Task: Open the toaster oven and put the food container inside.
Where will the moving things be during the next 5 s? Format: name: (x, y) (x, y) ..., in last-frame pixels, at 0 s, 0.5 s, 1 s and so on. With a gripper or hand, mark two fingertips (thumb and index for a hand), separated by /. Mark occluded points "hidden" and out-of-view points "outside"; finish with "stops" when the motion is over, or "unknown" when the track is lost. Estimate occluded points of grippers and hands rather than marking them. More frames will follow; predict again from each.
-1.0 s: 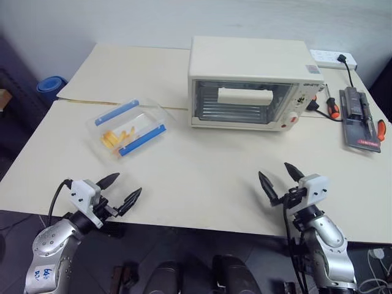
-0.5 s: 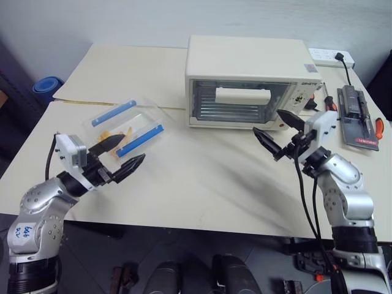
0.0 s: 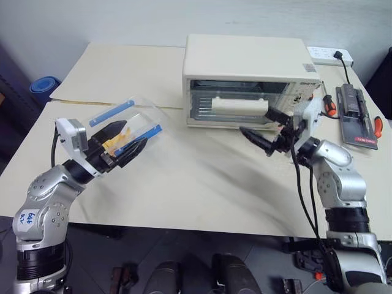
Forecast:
glass toaster oven door with white handle: (235, 108) (236, 133) (234, 147) (230, 151) (236, 151) (231, 151) (233, 151) (236, 151) (232, 151) (231, 151) (236, 150)
clear food container with blue clips: (124, 129) (126, 128) (129, 128) (129, 129) (135, 126) (128, 129) (126, 137) (203, 136) (226, 140) (227, 137) (236, 125)
left gripper: (127, 121)/(148, 138) (181, 100)/(185, 103) (180, 134)/(185, 138) (124, 150)/(138, 158) (55, 144)/(80, 138) (107, 141)/(108, 144) (95, 133)/(97, 136) (167, 125)/(168, 128) (188, 119)/(191, 123) (179, 123)/(185, 129) (214, 138)/(215, 141)
right gripper: (239, 127)/(263, 106) (240, 171)/(258, 146) (251, 181)/(269, 156) (255, 165)/(277, 139) (229, 168)/(246, 135) (230, 168)/(247, 136) (234, 178)/(251, 148) (249, 186)/(269, 160) (249, 190)/(270, 168) (236, 180)/(244, 169) (233, 150)/(235, 148)

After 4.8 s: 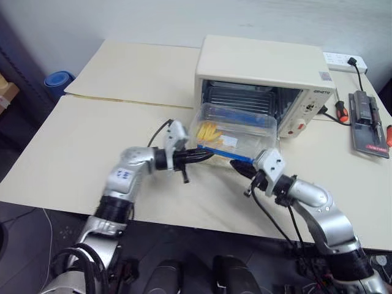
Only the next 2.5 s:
glass toaster oven door with white handle: (238, 150) (235, 151) (231, 151) (231, 151) (236, 127) (242, 104)
clear food container with blue clips: (233, 135) (239, 111) (236, 106) (236, 106) (237, 104) (239, 102)
left gripper: (212, 151)/(214, 154) (216, 120)/(217, 123) (184, 124)/(192, 134) (164, 142)/(164, 171) (150, 138)/(155, 166) (133, 143)/(146, 167)
right gripper: (230, 162)/(232, 160) (237, 132)/(240, 130) (258, 129)/(261, 127) (271, 158)/(272, 155) (275, 145)/(277, 141) (269, 155)/(274, 146)
human hand: outside outside (323, 271)/(328, 267) (323, 272)/(328, 268) (316, 272)/(326, 269) (309, 272)/(323, 271)

